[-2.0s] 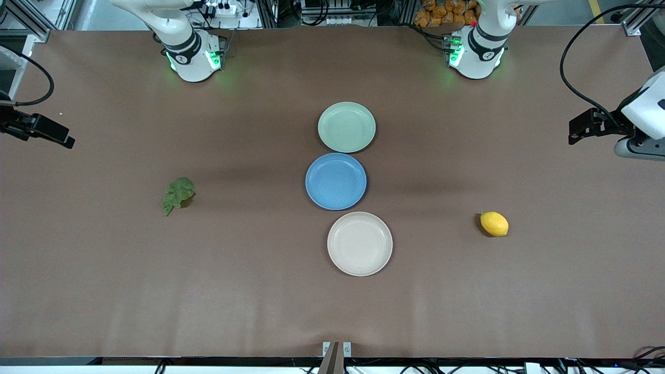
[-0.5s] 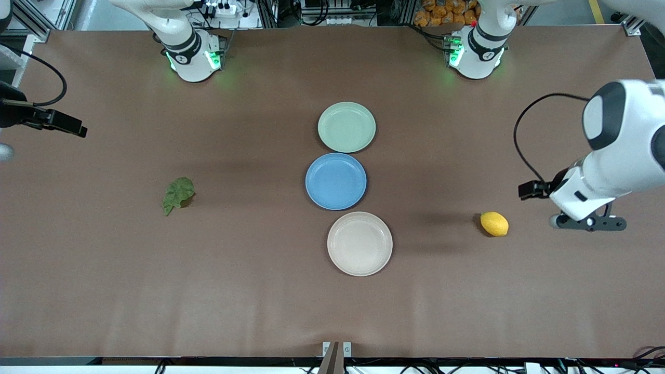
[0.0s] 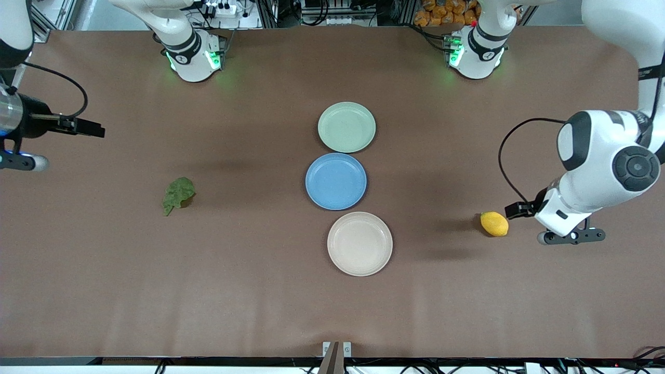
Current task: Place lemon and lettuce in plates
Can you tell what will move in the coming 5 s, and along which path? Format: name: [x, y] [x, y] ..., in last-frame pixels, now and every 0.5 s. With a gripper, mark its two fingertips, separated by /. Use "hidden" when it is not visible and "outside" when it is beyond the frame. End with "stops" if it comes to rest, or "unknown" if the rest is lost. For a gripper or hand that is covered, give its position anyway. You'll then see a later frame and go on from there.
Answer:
yellow lemon: [495, 223] [495, 223] [495, 223] [495, 223] [495, 223] [495, 223] [491, 226] [483, 231] [470, 230] [429, 224] [401, 224]
robot's left gripper: [510, 217]/[543, 214] [492, 228]/[519, 219] [485, 229]/[509, 219] [482, 230]/[506, 220] [480, 229]/[504, 219] [480, 228]/[504, 218] [483, 230]/[499, 224] [472, 233]/[489, 228] [457, 233]/[475, 228] [414, 227]/[432, 220] [389, 226]/[407, 218]
robot's right gripper: [65, 128]/[103, 133] [84, 145]/[119, 147] [111, 172]/[142, 173] [126, 177]/[155, 177] [142, 180]/[170, 180] [151, 185]/[177, 185] [157, 189]/[183, 189] [163, 190]/[188, 189] [175, 190]/[192, 190] [181, 188]/[182, 188] [177, 183]/[178, 183]

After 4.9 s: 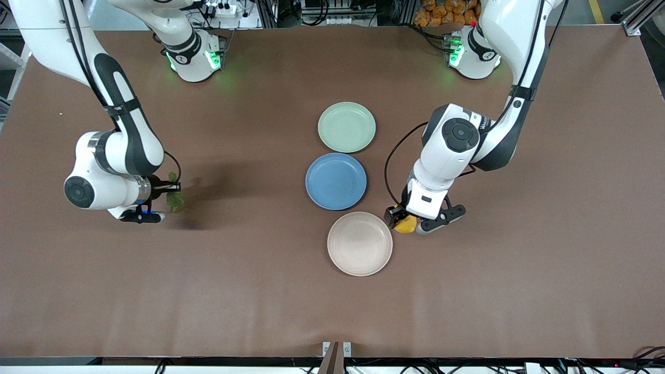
yellow lemon: [405, 222] [390, 229] [376, 236] [362, 243] stops
green lettuce leaf: [173, 195] [208, 183] [243, 170] [277, 156] [308, 138] [332, 127] [347, 127] [355, 128] stops
robot's left gripper: [391, 226]/[409, 218] [370, 225]/[387, 216] [352, 236]/[368, 227] [349, 242]/[370, 230] [352, 245]/[375, 233] [380, 248]/[404, 235] [439, 254]/[460, 234] [497, 256]/[516, 233] [512, 237]/[535, 218] [493, 217]/[516, 201] [487, 194]/[510, 180]
robot's right gripper: [176, 186]/[177, 186] [194, 178]/[195, 178] [237, 164]/[238, 164] [272, 144]/[273, 144] [303, 123]/[304, 123] [328, 113]/[329, 112] [346, 119]/[347, 119] [345, 122]/[350, 121] [330, 124]/[353, 122] [317, 125]/[343, 121] [290, 133]/[319, 130]

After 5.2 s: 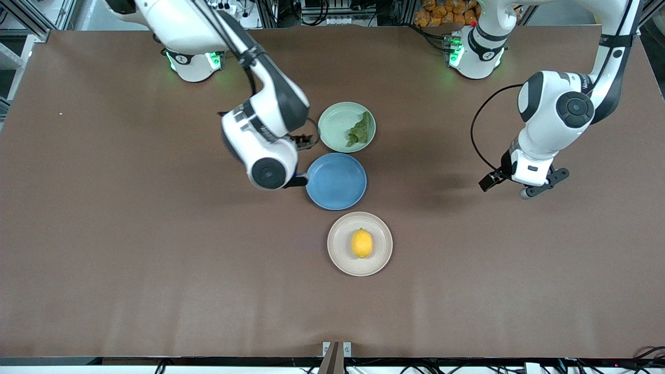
robot's left gripper: [484, 189]/[508, 176] [484, 184]/[510, 174] [500, 173]/[529, 165] [510, 178]/[545, 172] [519, 182]/[558, 179] [528, 171]/[568, 172] [540, 169]/[583, 172] [552, 156]/[596, 158] [543, 152]/[587, 154] [557, 149]/[601, 151] [561, 147]/[607, 148]
robot's right gripper: [274, 138]/[304, 136] [227, 160]/[258, 162] [190, 175]/[223, 177] [154, 186]/[189, 185] [128, 187]/[162, 186] [104, 180]/[140, 181] [66, 157]/[107, 159] [29, 142]/[73, 148] [29, 154]/[71, 159] stops

